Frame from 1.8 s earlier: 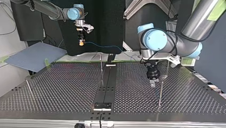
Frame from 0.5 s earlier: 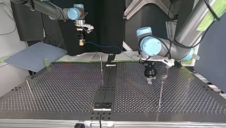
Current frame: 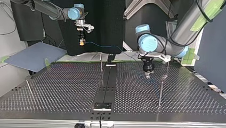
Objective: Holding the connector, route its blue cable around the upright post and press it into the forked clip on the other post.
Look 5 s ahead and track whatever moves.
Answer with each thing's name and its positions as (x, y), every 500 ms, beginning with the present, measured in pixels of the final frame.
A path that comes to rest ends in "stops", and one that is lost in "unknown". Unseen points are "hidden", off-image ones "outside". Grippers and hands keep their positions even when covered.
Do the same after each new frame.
robot's left gripper: (150, 75) (143, 71) (142, 67) (141, 64) (139, 62) (137, 58) (134, 57) (130, 56) (128, 54) (123, 52) (118, 52)

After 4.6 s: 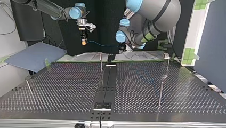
robot's left gripper: (122, 52) (118, 52) (114, 53) (114, 54) (115, 54) (115, 52) (114, 50) (114, 50) (114, 50) (114, 50) (110, 47)
robot's right gripper: (85, 42) (84, 42) (83, 43) (84, 43) (87, 44) (88, 44) (90, 43) (90, 43) (91, 43) (90, 43) (88, 44)

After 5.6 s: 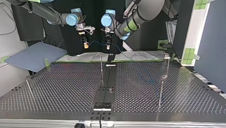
blue cable: (131, 59) (130, 59) (130, 59) (130, 60) (130, 62) (129, 63) (129, 64) (129, 69) (130, 69) (130, 65) (130, 63)
robot's left gripper: (108, 48) (108, 49) (108, 50) (108, 52) (109, 54) (109, 56) (109, 58) (109, 63) (111, 64) (111, 63) (110, 56)
robot's right gripper: (87, 45) (85, 48) (83, 50) (81, 51) (80, 52) (79, 53) (79, 54) (78, 56) stops

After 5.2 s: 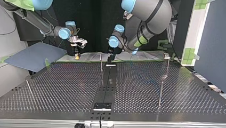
robot's left gripper: (109, 54) (110, 55) (108, 53) (106, 50) (104, 48) (104, 48) (104, 48) (104, 47) (105, 47) (107, 46) (109, 44)

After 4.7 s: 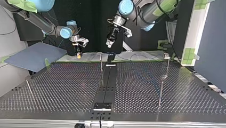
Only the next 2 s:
robot's left gripper: (108, 45) (111, 42) (118, 37) (124, 28) (123, 25)

